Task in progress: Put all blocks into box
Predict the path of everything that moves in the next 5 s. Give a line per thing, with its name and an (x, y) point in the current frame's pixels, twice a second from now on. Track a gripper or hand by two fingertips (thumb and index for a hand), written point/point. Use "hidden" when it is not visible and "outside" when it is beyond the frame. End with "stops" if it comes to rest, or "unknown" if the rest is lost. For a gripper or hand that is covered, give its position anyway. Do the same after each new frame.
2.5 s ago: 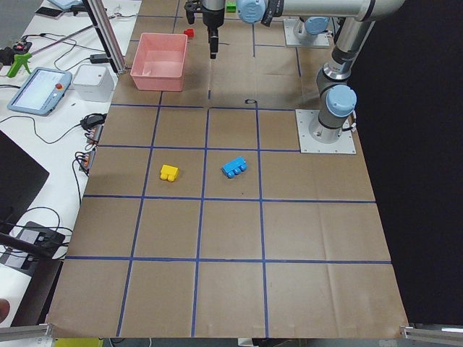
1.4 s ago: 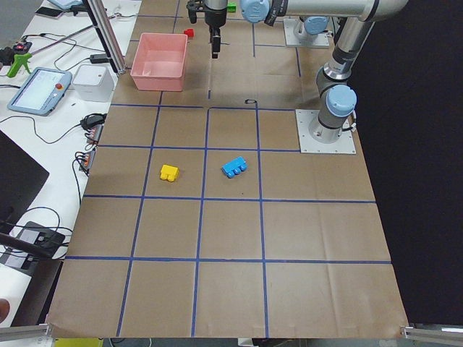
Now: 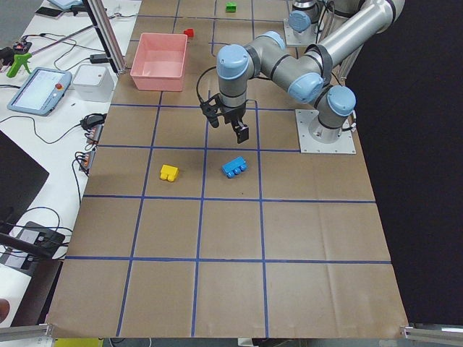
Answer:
blue toy block: (234, 167) (234, 167) (234, 167) (234, 167) (234, 167) (234, 167) (234, 167) (232, 162) (228, 151) (211, 116) (189, 87)
green toy block: (231, 7) (231, 7) (231, 7) (231, 7) (231, 7) (213, 9) (195, 11) (178, 22) (167, 39) (176, 65) hidden
robot's left gripper: (240, 142)/(228, 124) (248, 148)/(235, 132) (247, 158)/(233, 142) (240, 170)/(228, 155) (234, 177)/(223, 162) (236, 177)/(225, 163) (236, 175)/(228, 165) (236, 173)/(229, 163) (227, 161)/(221, 150) (209, 127)/(206, 114) (184, 97)/(184, 84)
robot's right gripper: outside (227, 4)/outside (232, 12)/(233, 5) (233, 12)/(234, 6) (233, 11)/(233, 7) outside (201, 13)/(196, 9) (179, 34)/(171, 30) (172, 39)/(162, 34) (173, 32)/(162, 25) (185, 16)/(182, 8)

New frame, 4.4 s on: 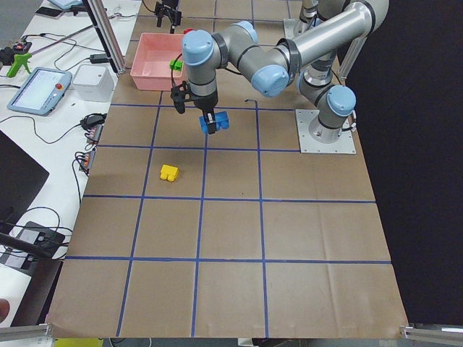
blue toy block: (214, 121) (193, 92) (173, 64) (159, 46) (156, 55) (154, 63) (152, 69) stops
red toy block: (189, 33) hidden hidden (189, 33) (189, 33) (189, 33) (187, 35) (178, 45) (170, 55) (163, 64) (164, 67)
robot's left gripper: (212, 133)/(208, 120) (189, 102)/(189, 90) (159, 73)/(162, 61) (155, 52)/(157, 43) (155, 67)/(157, 59) (151, 62)/(153, 50) (146, 59)/(148, 45) (150, 97)/(152, 80) (156, 146)/(160, 127) (157, 171)/(163, 153) (163, 181)/(171, 164)
robot's right gripper: (172, 35)/(161, 29) (183, 16)/(178, 8) (193, 23)/(192, 15) (193, 34)/(193, 26) (193, 37)/(193, 30) (193, 37)/(193, 33) (191, 26)/(191, 22) (180, 15)/(179, 12) (163, 40)/(160, 36) (165, 44)/(158, 36) (173, 32)/(165, 23)

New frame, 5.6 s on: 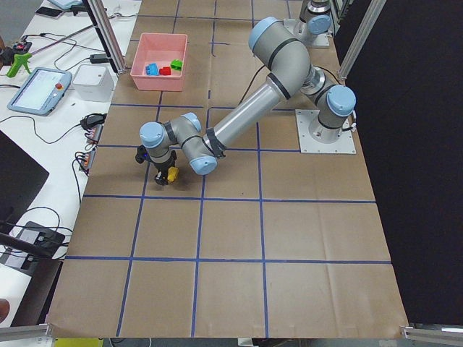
yellow toy block: (169, 173) (167, 171) (164, 159) (158, 124) (153, 77) hidden hidden hidden hidden hidden hidden
black smartphone: (48, 12) (48, 12) (48, 12) (48, 12) (48, 12) (48, 12) (48, 12) (48, 12) (43, 16) (38, 22) (34, 25)
human hand: outside outside outside outside (47, 17)/(54, 8) (45, 20)/(52, 12) (41, 25)/(48, 19) (37, 30)/(43, 26) (34, 31)/(41, 25) (31, 31)/(39, 24) (29, 31)/(38, 22)
robot's left gripper: (167, 183)/(174, 168) (168, 185)/(173, 173) (162, 169)/(168, 157) (157, 134)/(161, 121) (158, 80)/(157, 70) (156, 66)/(152, 56) (153, 73)/(149, 62) (154, 62)/(150, 49) (172, 58)/(170, 43) (201, 61)/(201, 46) (214, 59)/(213, 44)

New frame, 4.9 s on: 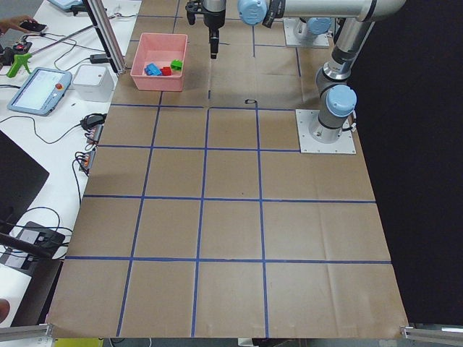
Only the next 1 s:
black smartphone: (33, 26) (40, 21) (47, 16)

